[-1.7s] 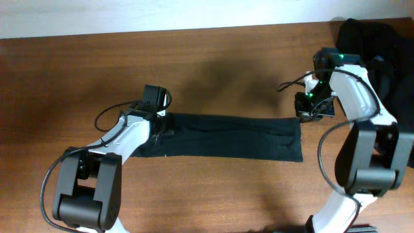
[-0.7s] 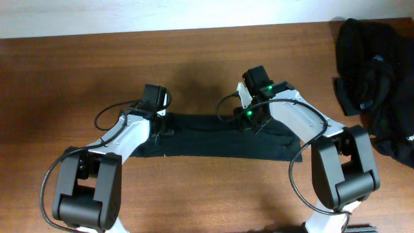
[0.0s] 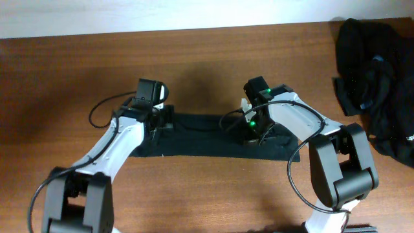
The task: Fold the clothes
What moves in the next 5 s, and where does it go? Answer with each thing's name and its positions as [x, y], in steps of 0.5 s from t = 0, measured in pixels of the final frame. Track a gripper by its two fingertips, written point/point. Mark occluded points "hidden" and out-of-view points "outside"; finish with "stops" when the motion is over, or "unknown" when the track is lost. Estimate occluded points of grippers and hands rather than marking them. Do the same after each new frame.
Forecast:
robot's left gripper: [156, 115]/[172, 114] [159, 117]/[186, 116] [158, 122]/[186, 120] [158, 122]/[186, 121] [158, 122]/[186, 121] [158, 122]/[186, 121] [158, 122]/[186, 121] [158, 122]/[186, 121] [192, 118]/[199, 119] [200, 120]/[201, 120] [195, 128]/[196, 128]
robot's right gripper: [245, 143]/[246, 143] [239, 128]/[239, 128] [240, 123]/[240, 123] [244, 126]/[244, 126] [248, 142]/[250, 142] [251, 151]/[251, 151] [237, 129]/[238, 129] [219, 125]/[236, 121] [272, 125]/[274, 125] [271, 137]/[273, 137] [271, 138]/[273, 138]

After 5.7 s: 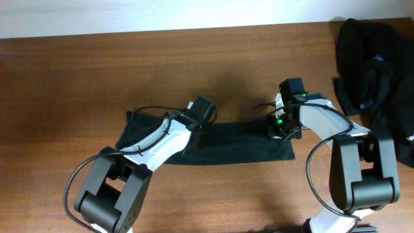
dark folded T-shirt: [207, 140] [207, 140] [213, 139] [219, 138] [224, 137] [231, 137] stops
robot's left gripper: [187, 137]/[191, 138] [196, 117]/[208, 120] [171, 111]/[184, 112] [173, 119]/[186, 120] [175, 126]/[189, 127] [170, 104]/[195, 105] [151, 111]/[177, 110] [148, 118]/[173, 116] [109, 106]/[138, 97] [89, 111]/[118, 97] [89, 111]/[117, 97]
robot's right gripper: [271, 137]/[273, 137] [275, 137]/[279, 137] [292, 135]/[296, 136] [292, 135]/[296, 136] [286, 134]/[300, 137] [282, 133]/[306, 138] [282, 132]/[308, 138] [282, 133]/[309, 139] [298, 119]/[326, 129] [307, 134]/[332, 144] [302, 148]/[326, 156]

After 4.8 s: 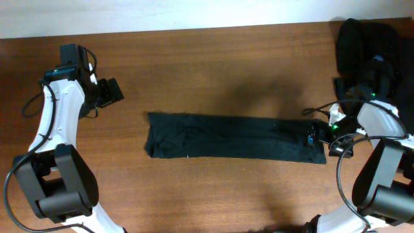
dark folded T-shirt: [234, 137] [234, 137] [234, 137] [235, 136] [236, 134] [237, 133] [229, 133] [217, 133] [209, 134] [201, 134] [198, 135]
robot's right gripper: [305, 145]/[329, 155] [298, 145]/[322, 153] [300, 145]/[313, 149] [304, 147]/[305, 147] [306, 129]/[307, 130] [314, 128]/[315, 128] [305, 113]/[306, 113] [260, 115]/[261, 115] [228, 112]/[229, 112] [195, 117]/[195, 116] [184, 123]/[185, 123]

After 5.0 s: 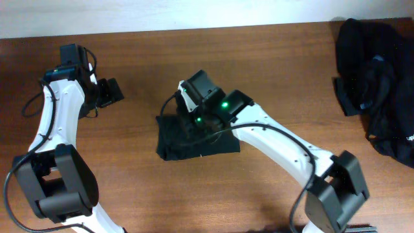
robot's right gripper: [184, 123]/[185, 123] [175, 130]/[176, 129] [171, 132]/[179, 129] [167, 134]/[183, 126] [169, 129]/[178, 125] [162, 135]/[167, 132] [138, 141]/[143, 138] [150, 136]/[154, 133] [167, 136]/[174, 133] [166, 136]/[177, 130] [226, 79]/[254, 78]

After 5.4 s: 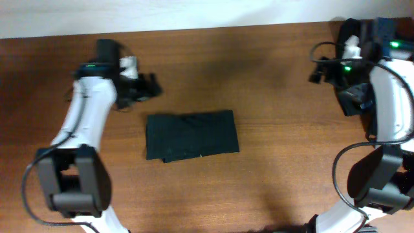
robot's left gripper: [135, 100]/[162, 91] [170, 110]/[200, 112] [155, 121]/[184, 122] [150, 130]/[150, 130] [155, 138]/[155, 138] [157, 129]/[157, 129] [158, 131]/[158, 131] [164, 132]/[164, 132] [164, 131]/[164, 131] [149, 115]/[169, 113] [149, 135]/[173, 134]
robot's right gripper: [310, 80]/[338, 92] [286, 111]/[312, 119] [247, 131]/[270, 129] [245, 125]/[262, 123] [236, 126]/[253, 123] [233, 124]/[249, 121] [223, 130]/[239, 126] [213, 132]/[233, 129] [210, 131]/[232, 128] stops

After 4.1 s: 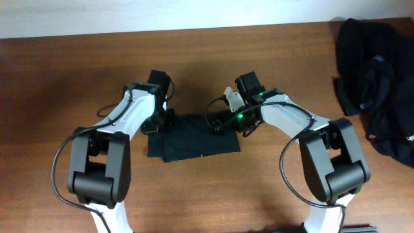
dark folded T-shirt: [193, 136] [193, 136] [193, 136] [196, 137] [200, 138] [202, 139] [178, 119] [149, 93] [133, 70] [166, 58] [181, 65]
robot's left gripper: [163, 129]/[163, 129] [148, 119]/[171, 118] [148, 137]/[171, 135] [152, 135]/[178, 135] [162, 137]/[180, 137] [174, 141]/[183, 141] [178, 140]/[179, 140] [151, 113]/[153, 113] [107, 56]/[111, 57] [154, 63]/[157, 64] [163, 31]/[166, 33]
robot's right gripper: [210, 131]/[232, 128] [210, 131]/[232, 128] [210, 131]/[232, 128] [210, 131]/[232, 128] [210, 131]/[232, 128] [210, 131]/[232, 128] [211, 131]/[233, 127] [244, 122]/[267, 124] [262, 119]/[285, 124] [267, 120]/[290, 126] [268, 119]/[290, 125]

